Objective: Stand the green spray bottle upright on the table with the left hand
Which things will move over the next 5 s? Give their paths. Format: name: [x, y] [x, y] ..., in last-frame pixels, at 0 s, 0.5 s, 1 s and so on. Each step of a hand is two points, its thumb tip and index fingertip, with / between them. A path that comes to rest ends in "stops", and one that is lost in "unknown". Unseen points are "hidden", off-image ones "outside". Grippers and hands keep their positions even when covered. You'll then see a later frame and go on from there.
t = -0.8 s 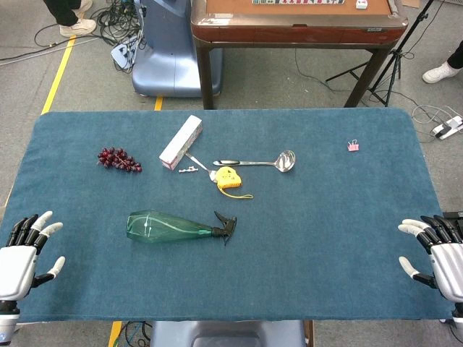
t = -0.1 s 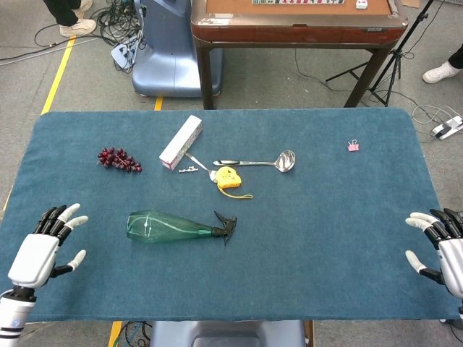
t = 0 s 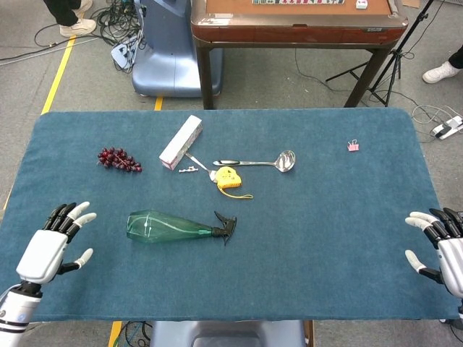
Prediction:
green spray bottle: [176, 228] [176, 228] [176, 228] [178, 225] [179, 225] [179, 225] [179, 225] [179, 225] [179, 224] [179, 223] [178, 218]
left robot hand: [91, 250]/[95, 215] [123, 251]/[135, 211] [147, 249]/[164, 208] [147, 232]/[163, 192] [148, 235]/[169, 199] [162, 237]/[182, 212] [178, 238]/[196, 222] [193, 241]/[208, 228] [198, 241]/[210, 227] [200, 240]/[210, 224] [193, 234]/[204, 214]

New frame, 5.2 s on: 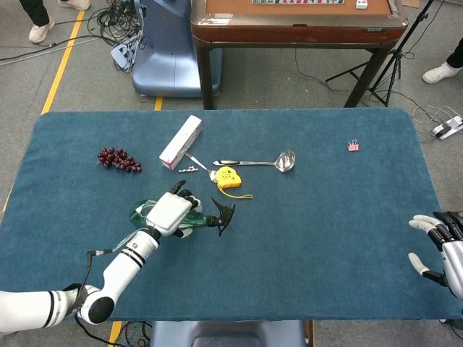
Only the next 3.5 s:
green spray bottle: [178, 216] [175, 204] [168, 196] [165, 195] [160, 196] [154, 200] stops
left robot hand: [191, 231]/[200, 208] [183, 211]/[187, 189] [171, 200]/[168, 177] [164, 204]/[165, 176] [158, 209]/[161, 175] [148, 213]/[148, 172] [136, 218]/[132, 174] [113, 217]/[107, 175]

